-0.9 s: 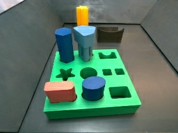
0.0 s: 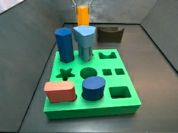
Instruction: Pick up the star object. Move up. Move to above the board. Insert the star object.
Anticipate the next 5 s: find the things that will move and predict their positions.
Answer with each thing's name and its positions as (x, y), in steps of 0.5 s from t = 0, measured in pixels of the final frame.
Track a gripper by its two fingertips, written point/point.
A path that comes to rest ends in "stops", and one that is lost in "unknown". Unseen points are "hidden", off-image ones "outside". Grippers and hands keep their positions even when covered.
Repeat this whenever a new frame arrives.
orange star peg: (83, 21) (85, 21) (85, 21) (85, 14) (86, 7) (86, 4) (85, 2) (83, 5) (81, 8) (71, 11) (61, 15)
gripper: (88, 14)/(80, 14) (89, 14)/(81, 14) (89, 14)/(81, 14) (89, 3)/(81, 4) outside outside outside outside outside outside outside

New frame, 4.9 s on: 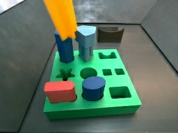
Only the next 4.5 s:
orange star peg: (62, 14) (54, 19) (47, 30) (48, 45) (52, 52) (52, 54) (53, 57) (52, 57) (57, 57) (66, 54)
green shape board: (91, 83) (91, 83) (91, 83) (91, 83) (91, 83) (90, 83) (91, 87) (91, 88) (89, 86) (89, 84)
dark blue hexagonal peg: (65, 45) (65, 45) (65, 45) (65, 45) (65, 45) (65, 45) (68, 46) (69, 47) (68, 45) (71, 43)
light blue three-prong peg: (85, 42) (85, 42) (85, 42) (85, 42) (85, 42) (85, 42) (90, 44) (91, 45) (90, 44) (93, 42)
red rounded block: (60, 92) (60, 92) (60, 92) (60, 92) (60, 92) (60, 92) (57, 94) (56, 95) (54, 91) (56, 86)
dark blue oval peg: (93, 88) (93, 88) (93, 88) (93, 88) (93, 88) (93, 88) (91, 93) (91, 95) (88, 93) (87, 89)
gripper: outside outside (48, 16)/(31, 13) (46, 37)/(34, 32) (50, 45)/(39, 39) (51, 48)/(41, 42) (47, 54)/(41, 46) (48, 54)/(41, 46) (56, 53)/(49, 45) (66, 51)/(60, 44)

